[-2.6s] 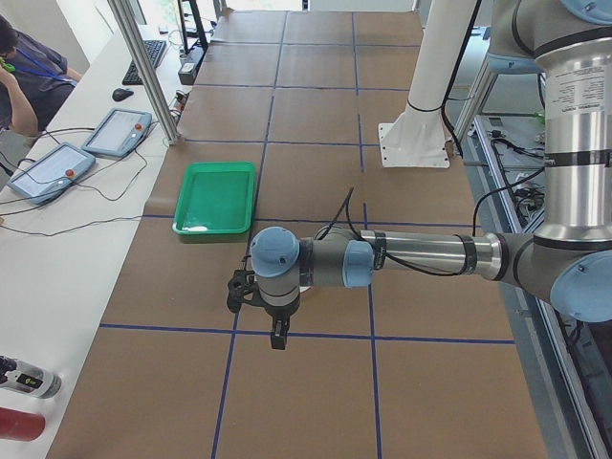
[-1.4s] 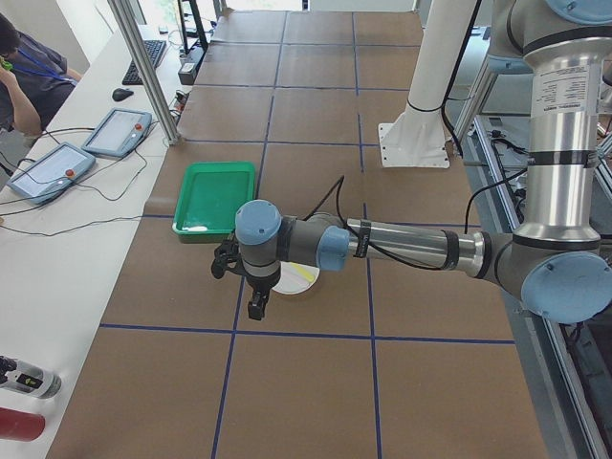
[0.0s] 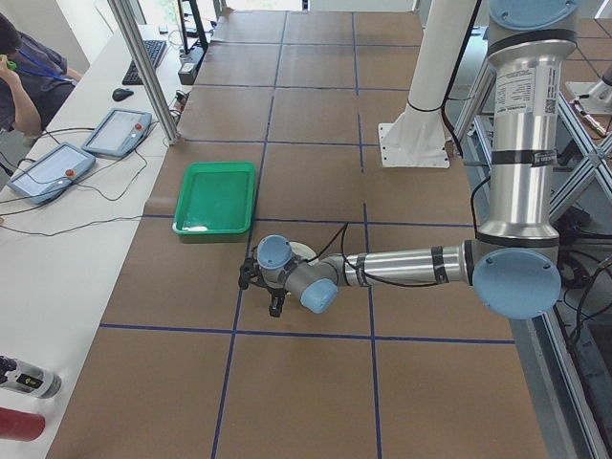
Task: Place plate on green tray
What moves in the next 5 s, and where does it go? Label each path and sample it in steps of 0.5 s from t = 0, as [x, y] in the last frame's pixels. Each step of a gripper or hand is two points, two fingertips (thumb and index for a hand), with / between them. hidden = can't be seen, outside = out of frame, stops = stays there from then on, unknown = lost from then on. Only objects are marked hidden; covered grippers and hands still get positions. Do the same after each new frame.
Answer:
white round plate: [293, 269] [293, 268] [293, 267] [295, 264] [302, 242] [276, 223] [249, 204] [232, 197] [218, 194] stops
yellow plastic spoon: hidden hidden hidden hidden [304, 241] hidden hidden hidden [219, 192] stops
person's hand: [8, 63]/[6, 56] [11, 63]/[10, 56] [14, 62]/[14, 56] [17, 62]/[19, 57] [20, 64]/[21, 57] [22, 64]/[23, 57] [23, 63]/[25, 57] [25, 63]/[27, 57] [27, 63]/[29, 57] stops
robot's left gripper: [278, 311]/[284, 285] [278, 306]/[285, 282] [280, 300]/[284, 287] [285, 289]/[285, 289] [293, 270]/[293, 269] [280, 250]/[280, 250] [248, 226]/[248, 226] [236, 215]/[236, 214] [224, 210]/[224, 209] [224, 210]/[224, 210] [230, 213]/[226, 206]

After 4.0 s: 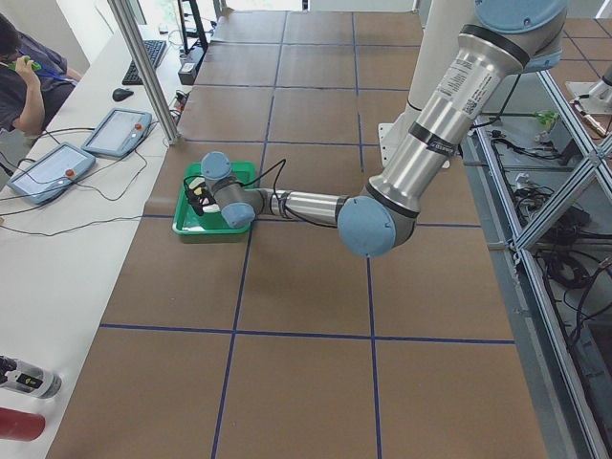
person's hand: [27, 63]/[29, 57] [28, 63]/[30, 57] [30, 63]/[32, 57] [31, 63]/[33, 57] [33, 63]/[35, 58] [35, 64]/[37, 58] stops
robot's left gripper: [224, 210]/[224, 209] [224, 210]/[224, 210] [230, 213]/[226, 206] [232, 216]/[221, 196] [235, 203]/[226, 180] [235, 192]/[233, 167] [228, 213]/[237, 189] [230, 266]/[248, 240] [269, 323]/[281, 291] [294, 343]/[299, 308] [287, 344]/[292, 309]

